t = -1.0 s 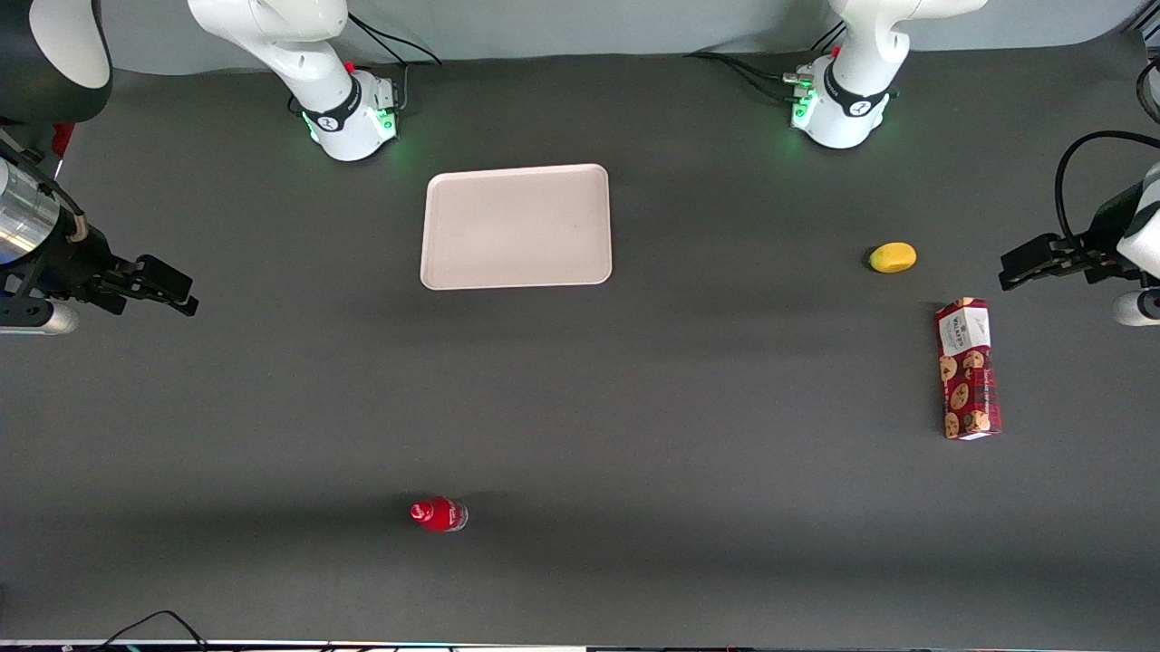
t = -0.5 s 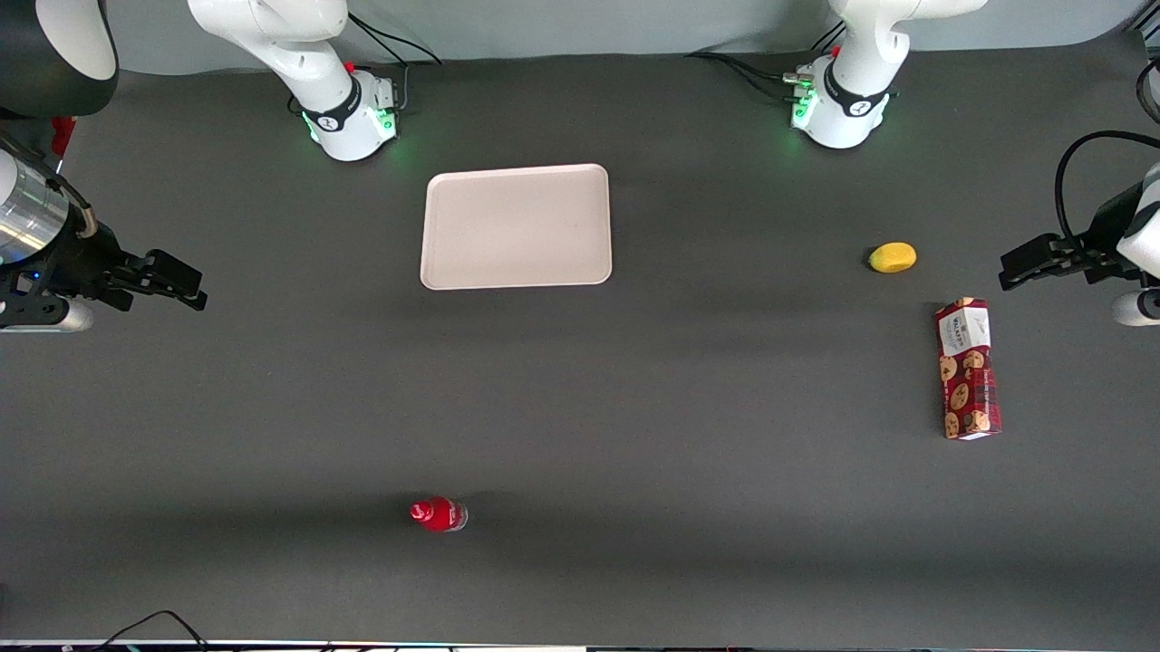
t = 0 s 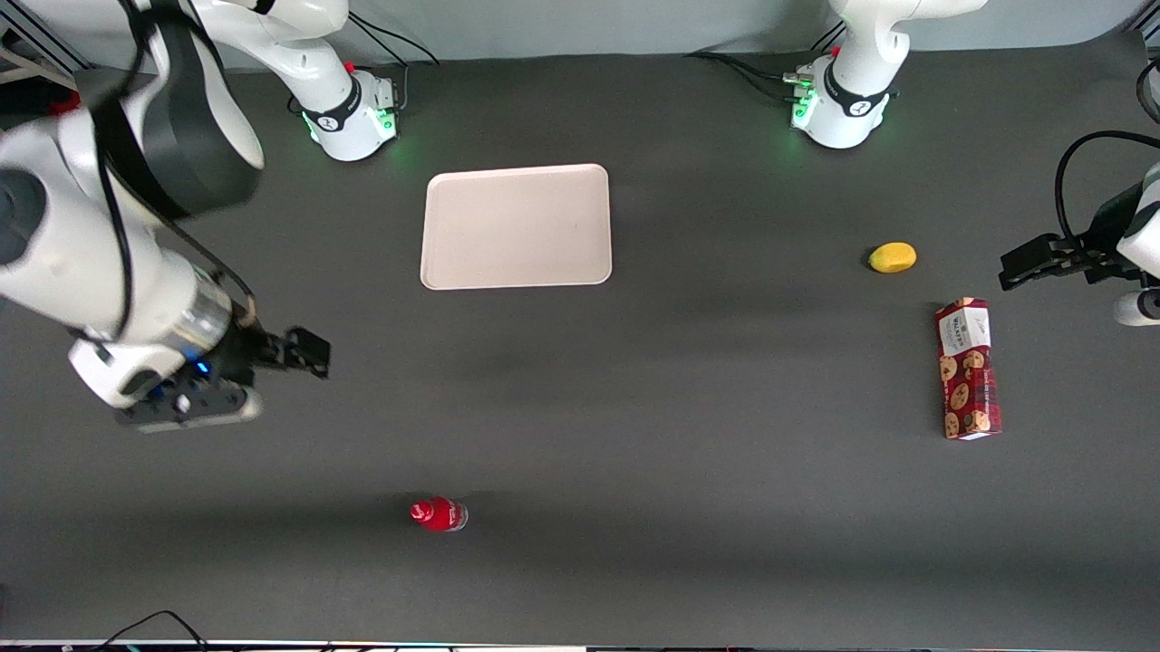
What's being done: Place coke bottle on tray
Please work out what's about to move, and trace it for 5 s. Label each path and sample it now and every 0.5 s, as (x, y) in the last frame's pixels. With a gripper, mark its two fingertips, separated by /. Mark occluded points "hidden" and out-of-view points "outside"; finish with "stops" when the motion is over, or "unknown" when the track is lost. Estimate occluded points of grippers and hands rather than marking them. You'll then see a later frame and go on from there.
red coke bottle: (439, 514) (439, 514) (439, 514) (439, 514) (439, 514) (439, 514) (435, 516) (425, 430) (421, 304) (425, 248) (432, 230)
gripper: (254, 379)/(322, 371) (357, 455)/(419, 445) (382, 499)/(441, 490) (399, 518)/(454, 511) (401, 521)/(454, 514) (413, 522)/(447, 517) (417, 523)/(439, 520) (395, 439)/(418, 436) (398, 288)/(421, 285) (414, 231)/(434, 228) (416, 226)/(435, 224)

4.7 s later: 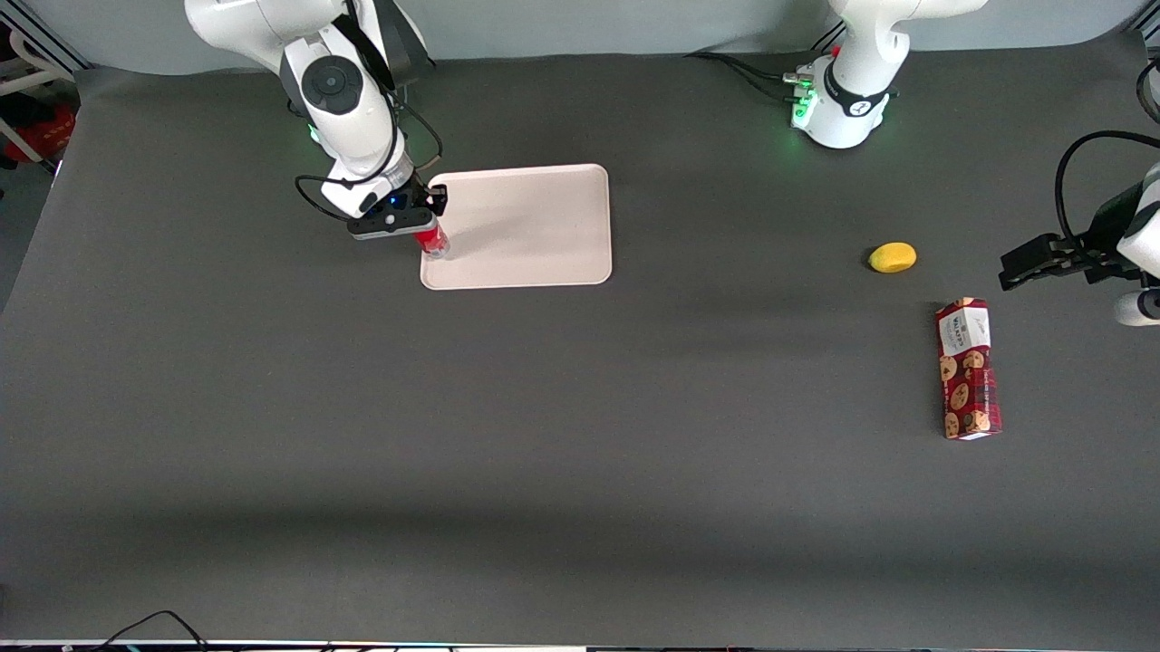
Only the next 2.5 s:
gripper: (412, 227)/(431, 224) (426, 223)/(444, 220) (431, 220)/(449, 217) (423, 220)/(456, 216) (405, 237)/(455, 231) (293, 281)/(351, 283)

